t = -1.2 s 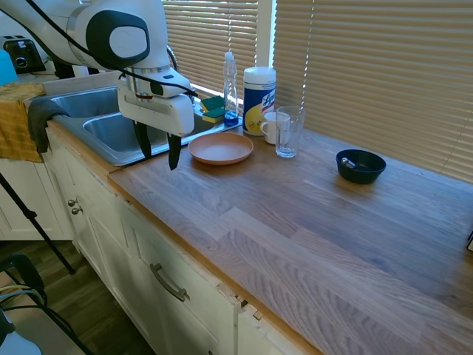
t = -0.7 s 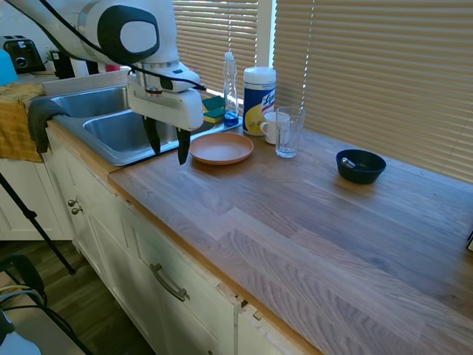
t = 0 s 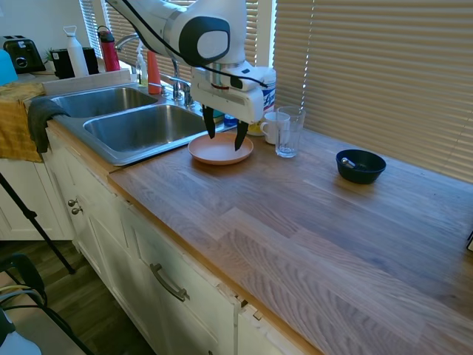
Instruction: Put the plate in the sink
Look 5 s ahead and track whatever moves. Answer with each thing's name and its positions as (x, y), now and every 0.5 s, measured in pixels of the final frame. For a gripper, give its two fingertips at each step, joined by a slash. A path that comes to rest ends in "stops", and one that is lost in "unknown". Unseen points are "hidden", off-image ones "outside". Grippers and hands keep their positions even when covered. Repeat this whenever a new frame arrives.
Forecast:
orange plate: (220, 149) (220, 149) (220, 149) (219, 148) (217, 147) (215, 146) (209, 136) (182, 116) (155, 103) (146, 113) (143, 131)
gripper: (239, 146)/(216, 135) (252, 155)/(230, 143) (249, 160)/(228, 146) (246, 159)/(229, 148) (243, 158)/(234, 151) (239, 154)/(238, 153) (238, 145)/(238, 145) (213, 116)/(213, 116) (183, 102)/(183, 102) (166, 107)/(166, 107) (163, 131)/(163, 131)

